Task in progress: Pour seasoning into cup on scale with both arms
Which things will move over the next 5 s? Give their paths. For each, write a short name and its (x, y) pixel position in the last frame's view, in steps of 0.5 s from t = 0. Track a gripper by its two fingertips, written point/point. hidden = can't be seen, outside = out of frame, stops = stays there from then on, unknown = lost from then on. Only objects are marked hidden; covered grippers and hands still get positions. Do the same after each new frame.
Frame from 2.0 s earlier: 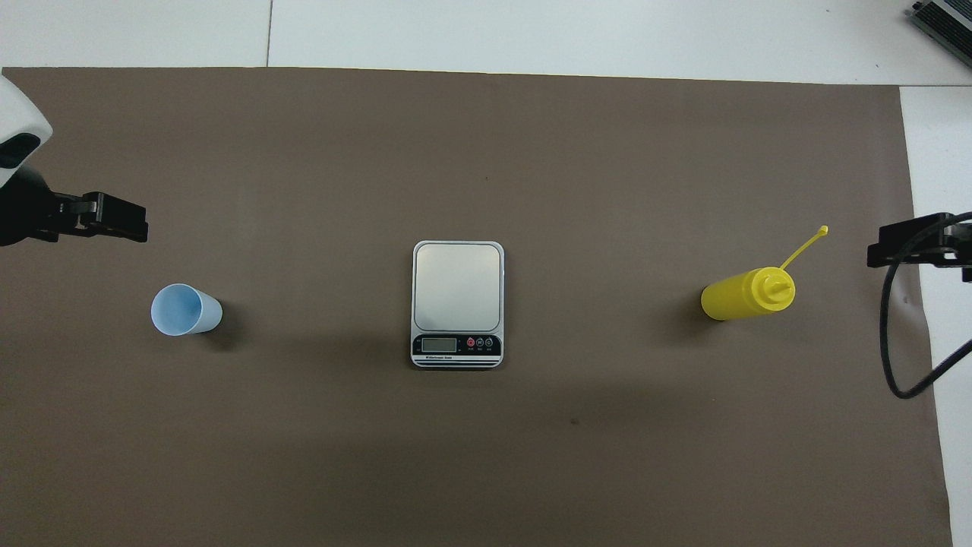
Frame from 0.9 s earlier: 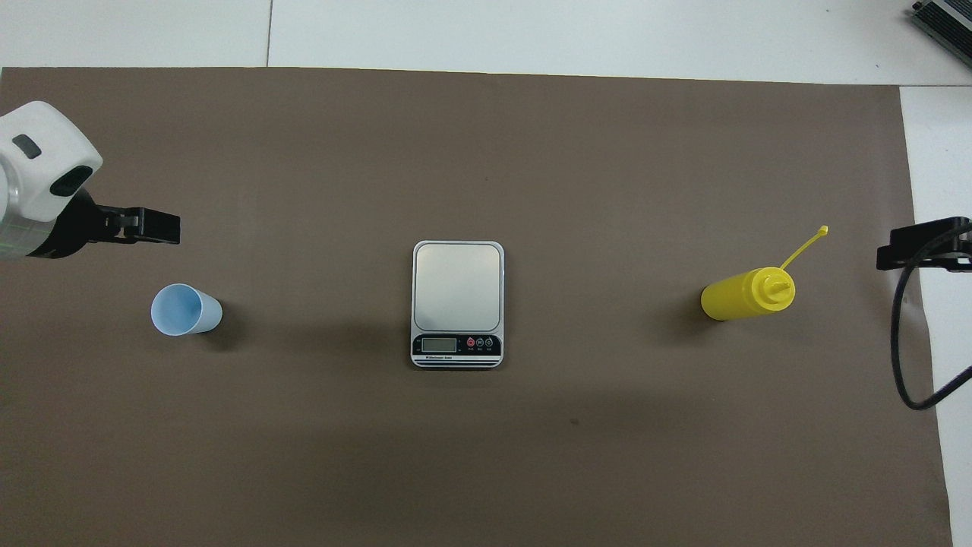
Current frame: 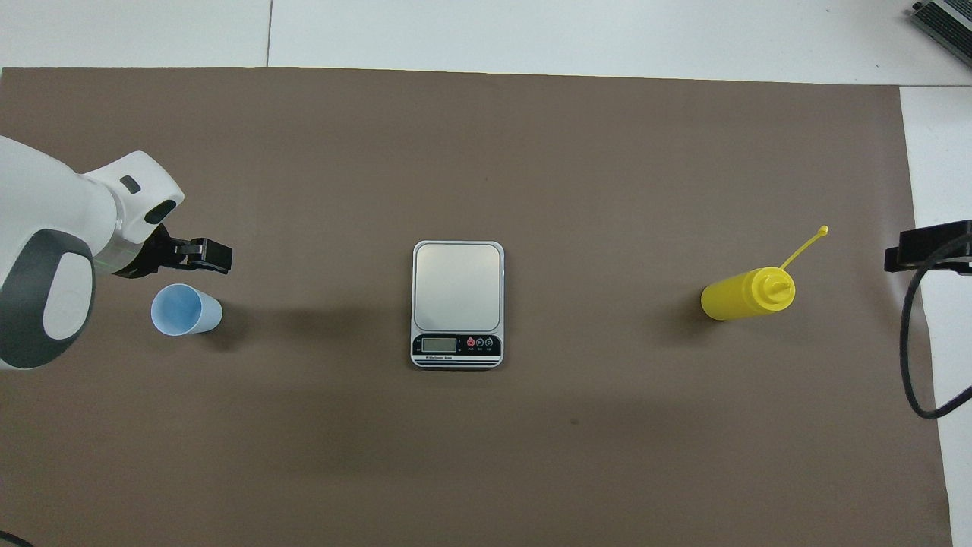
light blue cup: (187, 310) (187, 310) (187, 310) (187, 310) (187, 310) (187, 310) (187, 310) (188, 312) (199, 325) (208, 303) (293, 274)
robot's left gripper: (219, 264)/(154, 263) (231, 287)/(169, 287) (234, 303)/(173, 303) (239, 315)/(180, 314) (242, 324)/(184, 321) (241, 325)/(188, 321) (237, 326)/(191, 322) (236, 332)/(200, 329) (217, 323)/(212, 323) (225, 298)/(220, 298) (316, 268)/(311, 268)

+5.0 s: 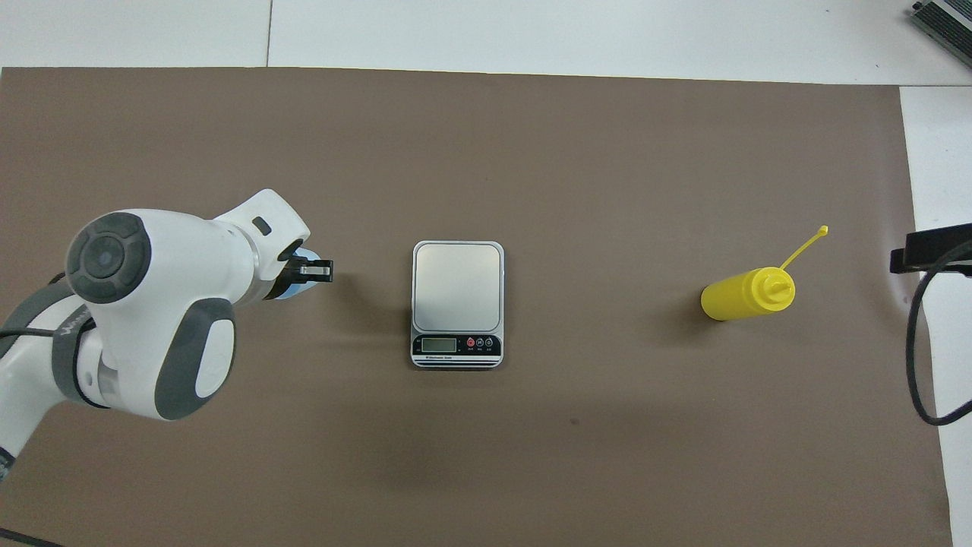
light blue cup: (292, 273) (390, 290) hidden hidden hidden hidden hidden hidden hidden (447, 277) (447, 277)
robot's left gripper: (314, 268)/(309, 268) (414, 283)/(408, 284) (473, 288)/(468, 288) (473, 281)/(468, 282) (475, 277)/(470, 278) (474, 274)/(464, 275) (479, 269)/(453, 272) (485, 266)/(457, 268) (466, 260)/(436, 262) (369, 232)/(334, 234) (201, 221)/(161, 224)
robot's right gripper: outside/(901, 261) outside/(901, 261) outside/(901, 261) outside/(901, 261) outside/(901, 261) outside/(901, 261) outside/(901, 261) outside/(902, 262) outside/(909, 265) outside/(904, 254) (957, 251)/(870, 255)

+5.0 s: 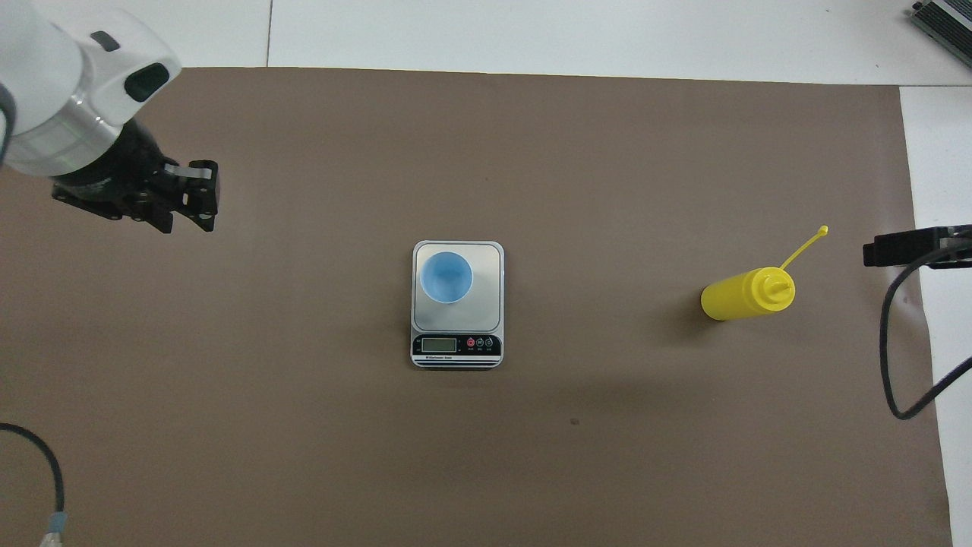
robot's left gripper: (204, 221)/(164, 223) (103, 238)/(61, 237) (82, 220)/(40, 217) (122, 240)/(81, 240) (136, 248)/(69, 251) (113, 247)/(38, 254) (114, 246)/(32, 254) stops
robot's right gripper: (958, 251)/(871, 254) (893, 255)/(829, 284) (884, 273)/(839, 317) (872, 281)/(839, 335) (867, 279)/(838, 334) (831, 285)/(811, 339) (789, 284)/(774, 337) (772, 276)/(760, 329) (764, 266)/(751, 319) (754, 263)/(740, 314) (744, 260)/(731, 312)

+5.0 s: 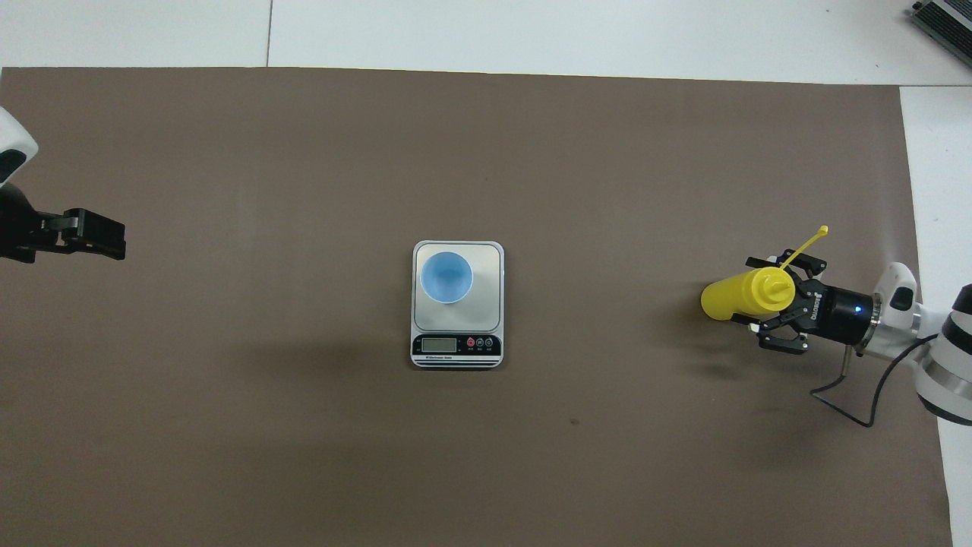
yellow squeeze bottle: (747, 293) (746, 292) (744, 289) (707, 266) (639, 242) (572, 248) (542, 260) (527, 273) (527, 275) (535, 279) (543, 279)
robot's right gripper: (745, 261)/(731, 312) (735, 265)/(726, 301) (727, 268)/(720, 294) (704, 237)/(695, 264) (628, 226)/(617, 252) (568, 232)/(557, 258) (540, 245)/(531, 271) (524, 257)/(516, 283) (527, 258)/(521, 285) (531, 256)/(525, 283) (538, 258)/(534, 283)

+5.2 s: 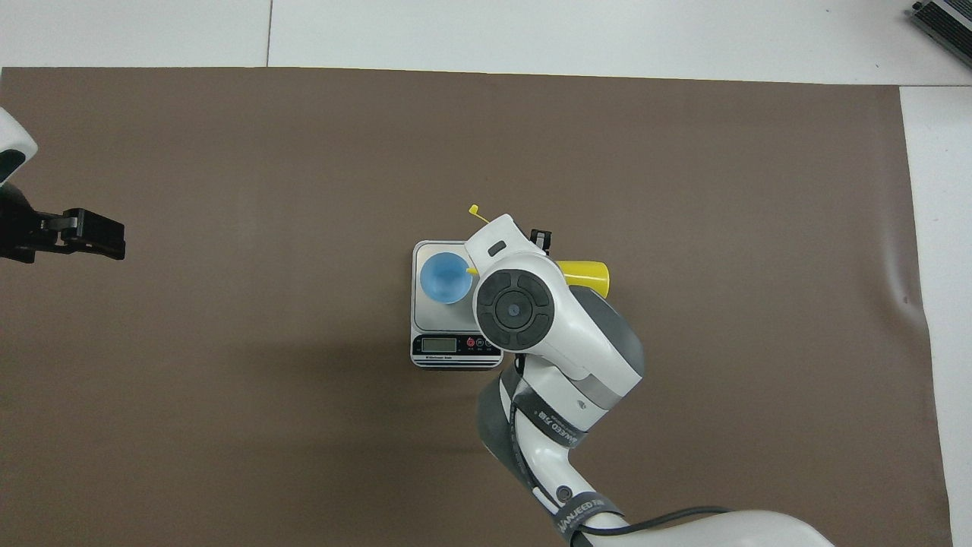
yellow squeeze bottle: (547, 278) (547, 277) (542, 280) (536, 274) (533, 277) (525, 277) (521, 279) (532, 275) (589, 260) (627, 270) (636, 273)
robot's right gripper: (539, 260)/(535, 285) (542, 258)/(539, 284) (539, 259)/(537, 285) (531, 250)/(529, 276) (531, 251)/(529, 277) (523, 251)/(524, 277) (518, 252)/(520, 277) (528, 246)/(528, 271) (586, 232)/(581, 259) (618, 246)/(610, 271) (630, 251)/(619, 275)

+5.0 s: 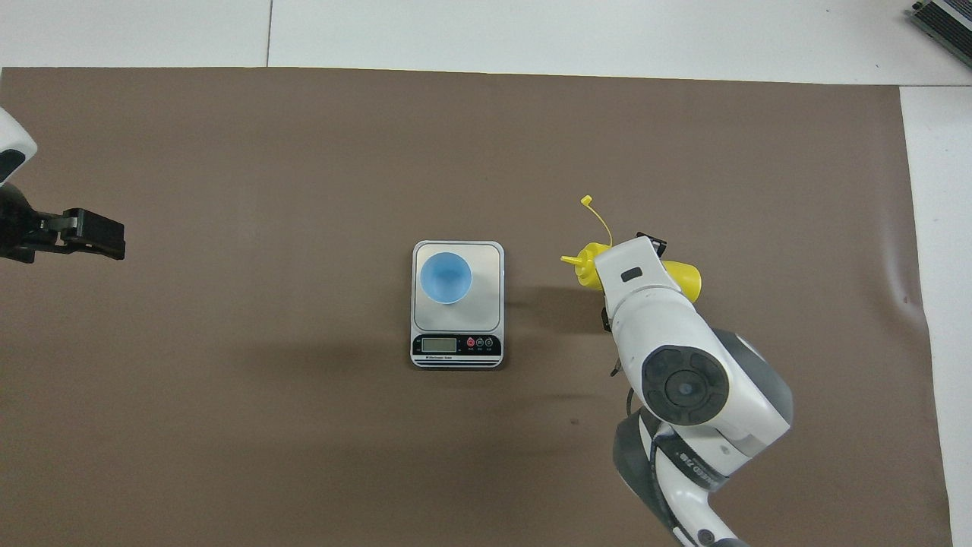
yellow squeeze bottle: (636, 273) (639, 273) (648, 268) (658, 263) (682, 263) (720, 275) (740, 289) (732, 297) stops
robot's right gripper: (630, 251)/(619, 275) (636, 251)/(623, 273) (654, 246)/(640, 268) (660, 244)/(646, 267) (678, 250)/(665, 273) (704, 257)/(693, 282) (726, 270)/(716, 296) (711, 279)/(702, 304) (726, 266)/(709, 313) (739, 255)/(718, 310) (759, 259)/(739, 317)

